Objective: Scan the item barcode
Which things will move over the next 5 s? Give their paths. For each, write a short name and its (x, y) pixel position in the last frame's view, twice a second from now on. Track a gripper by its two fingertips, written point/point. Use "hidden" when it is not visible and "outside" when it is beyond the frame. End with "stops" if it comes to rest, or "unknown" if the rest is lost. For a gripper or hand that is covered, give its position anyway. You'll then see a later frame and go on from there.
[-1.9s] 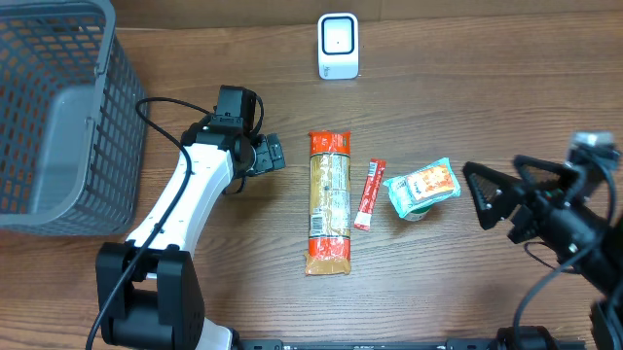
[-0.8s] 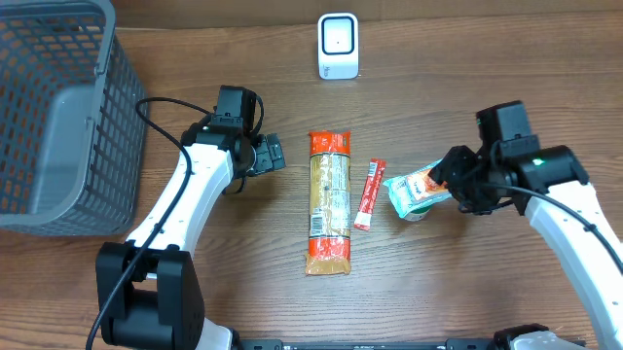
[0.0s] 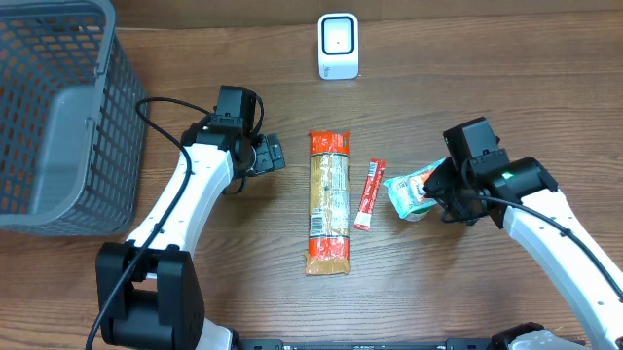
small orange packet: (430, 182) (429, 180) (395, 187) (360, 195) (326, 202) stops
robot's right gripper: (433, 188)/(444, 198) (432, 183)/(432, 183) (382, 173)/(382, 173) (331, 200)/(333, 200) (330, 204)/(334, 204) (329, 204)/(348, 201) (408, 168)/(437, 182) (425, 188)/(445, 204) (425, 189)/(443, 206) (424, 191)/(439, 207) (429, 196)/(429, 196)

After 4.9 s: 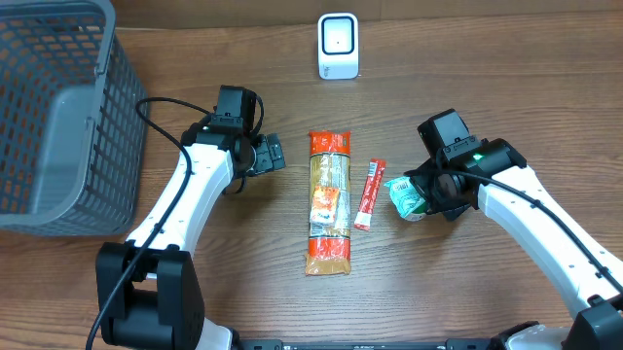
teal pouch: (420, 188) (392, 174) (376, 178) (369, 191) stops
robot's right gripper: (429, 195)/(429, 196) (406, 176)/(406, 176) (373, 174)/(373, 174) (371, 183)/(371, 183) (363, 185)/(381, 181) (377, 175)/(428, 175) (396, 177)/(447, 184) (392, 189)/(441, 192) (401, 194)/(435, 196) (404, 194)/(452, 193) (402, 170)/(452, 169)

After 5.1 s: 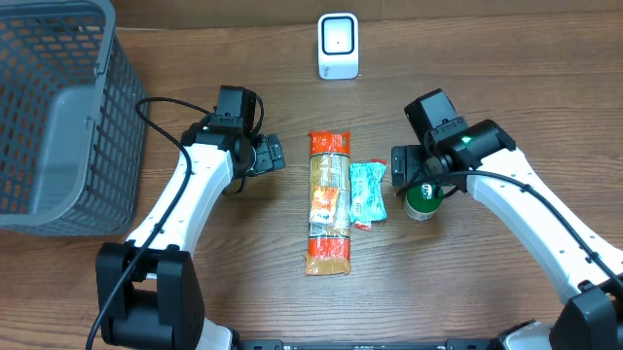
jar with green lid: (422, 200) (422, 200) (422, 200) (422, 200) (422, 200) (422, 200) (423, 184) (417, 164) (399, 140) hidden (362, 25)
robot's right gripper: (401, 172)/(452, 170) (403, 188)/(451, 185) (403, 197)/(448, 194) (406, 204)/(446, 201) (407, 201)/(441, 199) (409, 201)/(439, 199) (410, 195)/(440, 193) (396, 155)/(429, 151) (371, 127)/(404, 123) (355, 82)/(387, 78) (342, 44)/(373, 44)

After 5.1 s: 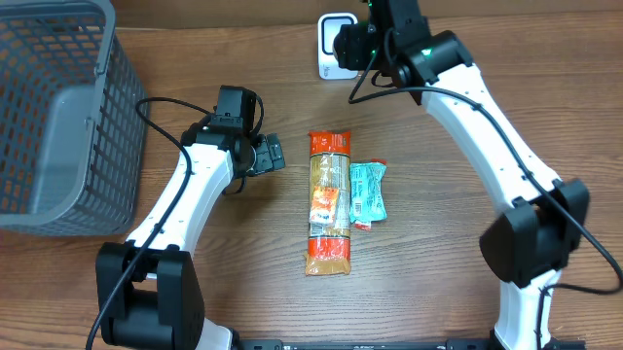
jar with green lid: (362, 25) (335, 21) (335, 13) (338, 11) (338, 13) (338, 12) hidden hidden (493, 175) stops
robot's right gripper: (338, 42)/(368, 41) (324, 20)/(352, 18) (325, 8)/(352, 8) (328, 5)/(355, 6) (328, 4)/(354, 5) outside (488, 53)/(529, 58) (478, 142)/(510, 149) (470, 163)/(516, 174) (466, 100)/(512, 115) (390, 158)/(413, 161)

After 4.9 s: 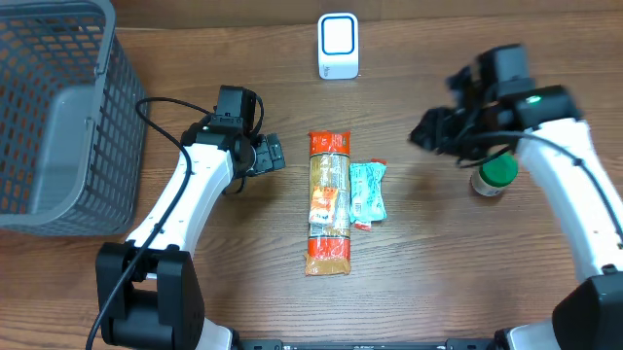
small orange packet: (324, 205) (324, 205) (324, 205) (324, 206) (323, 206) (322, 207) (323, 208) (325, 211) (334, 196) (371, 185) (386, 188)
robot's right gripper: (406, 145)/(431, 150) (347, 193)/(365, 195) (331, 203)/(345, 204) (334, 207)/(344, 209) (331, 207)/(341, 208) (326, 204)/(340, 206) (331, 206)/(339, 207) (333, 211)/(333, 211) (346, 185)/(346, 185) (382, 180)/(382, 180) (397, 185)/(397, 185)

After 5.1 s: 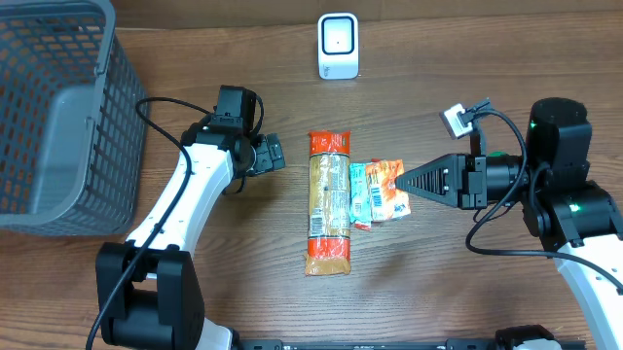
small orange packet: (387, 190) (387, 183) (387, 184) (408, 193) (439, 162) hidden hidden hidden hidden hidden (334, 23)
robot's right gripper: (397, 183)/(397, 183) (397, 177)/(397, 177) (397, 178)/(397, 178) (423, 192)/(423, 192) (452, 169)/(452, 169) (443, 67)/(443, 67) (385, 31)/(385, 31) (364, 31)/(364, 31) (342, 21)/(342, 21) (334, 30)/(334, 30) (337, 25)/(337, 25)

